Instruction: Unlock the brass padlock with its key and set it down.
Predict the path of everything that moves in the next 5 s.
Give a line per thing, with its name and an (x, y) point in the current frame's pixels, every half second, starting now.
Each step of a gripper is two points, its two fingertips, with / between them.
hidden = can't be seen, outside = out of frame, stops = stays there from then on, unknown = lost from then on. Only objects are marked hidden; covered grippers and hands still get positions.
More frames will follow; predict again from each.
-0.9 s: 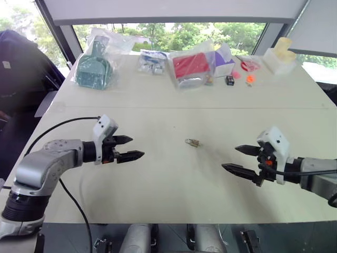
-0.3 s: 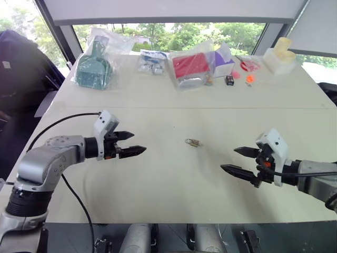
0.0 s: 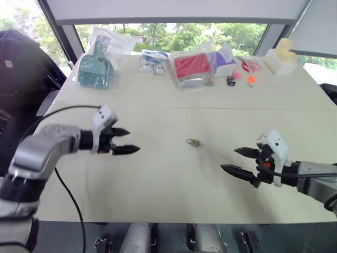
brass padlock: (193, 142) (196, 143) (197, 143) (196, 145) (200, 127) (204, 107) (201, 108) (201, 112) (201, 111) (201, 109) (201, 104)
small silver key: (201, 144) (205, 145) (205, 145) (204, 148) (208, 128) (211, 106) (209, 107) (208, 112) (209, 110) (209, 108) (209, 103)
left gripper: (131, 133)/(141, 149) (189, 121)/(188, 142) (201, 132)/(197, 152) (201, 143)/(199, 152) (204, 125)/(204, 132) (208, 103)/(209, 112) (205, 104)/(207, 113) (203, 108)/(205, 116) (203, 108)/(204, 116) (203, 105)/(204, 113) (204, 99)/(205, 108)
right gripper: (234, 150)/(220, 166) (236, 148)/(218, 159) (242, 150)/(220, 158) (242, 150)/(220, 157) (231, 127)/(213, 128) (216, 108)/(204, 106) (208, 106)/(202, 106) (214, 107)/(205, 105) (210, 106)/(208, 108) (210, 105)/(208, 107) (210, 100)/(208, 102)

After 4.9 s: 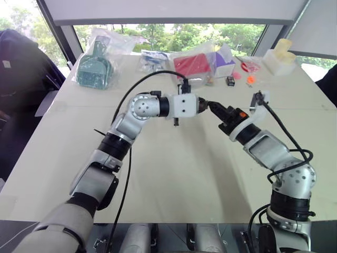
brass padlock: (201, 105) (201, 98) (204, 96) (208, 98) (208, 102) (209, 104) (211, 102) (209, 100) (206, 101) (204, 103) (219, 126)
small silver key: (209, 104) (209, 97) (212, 96) (217, 99) (218, 102) (220, 104) (223, 102) (220, 101) (217, 104) (215, 109) hidden
left gripper: (204, 101)/(205, 109) (205, 94)/(204, 102) (208, 92)/(206, 101) (212, 94)/(209, 105) (213, 96)/(209, 109) (197, 89)/(200, 107) (189, 83)/(199, 103) (195, 85)/(205, 103) (196, 86)/(205, 104) (196, 88)/(204, 106) (170, 111)/(177, 128)
right gripper: (210, 102)/(208, 104) (210, 94)/(208, 96) (212, 96)/(209, 97) (213, 100)/(208, 101) (209, 101)/(205, 103) (211, 103)/(207, 104) (213, 99)/(209, 100) (210, 98)/(206, 100) (207, 102)/(203, 103) (206, 106)/(201, 108) (219, 126)/(215, 128)

